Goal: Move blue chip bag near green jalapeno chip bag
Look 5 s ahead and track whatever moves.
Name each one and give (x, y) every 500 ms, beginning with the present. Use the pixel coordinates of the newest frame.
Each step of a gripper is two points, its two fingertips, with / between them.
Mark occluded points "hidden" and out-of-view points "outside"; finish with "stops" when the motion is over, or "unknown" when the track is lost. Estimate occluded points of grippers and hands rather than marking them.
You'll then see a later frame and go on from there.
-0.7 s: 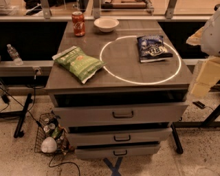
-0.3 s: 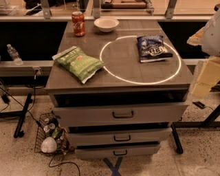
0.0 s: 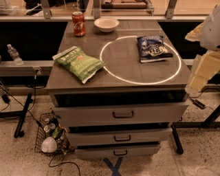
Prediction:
blue chip bag: (153, 48) (153, 48) (153, 48) (153, 48) (153, 48) (152, 47) (151, 45) (152, 45) (141, 44) (123, 44) (106, 46)
robot gripper: (186, 38)/(190, 92) (182, 32)/(183, 75) (179, 30)/(174, 66) (175, 32)/(165, 62) (169, 35)/(157, 61) (164, 41)/(157, 57) (158, 47)/(156, 52) (156, 45)/(155, 50) (145, 43)/(145, 48) (130, 42)/(130, 47) (115, 44)/(116, 49)

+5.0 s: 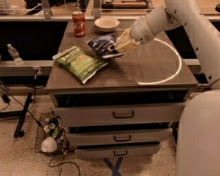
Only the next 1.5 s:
blue chip bag: (106, 46) (104, 48) (102, 50) (101, 51)
robot gripper: (115, 44)/(116, 49) (116, 38)/(119, 54) (116, 32)/(122, 59) (116, 27)/(123, 63)

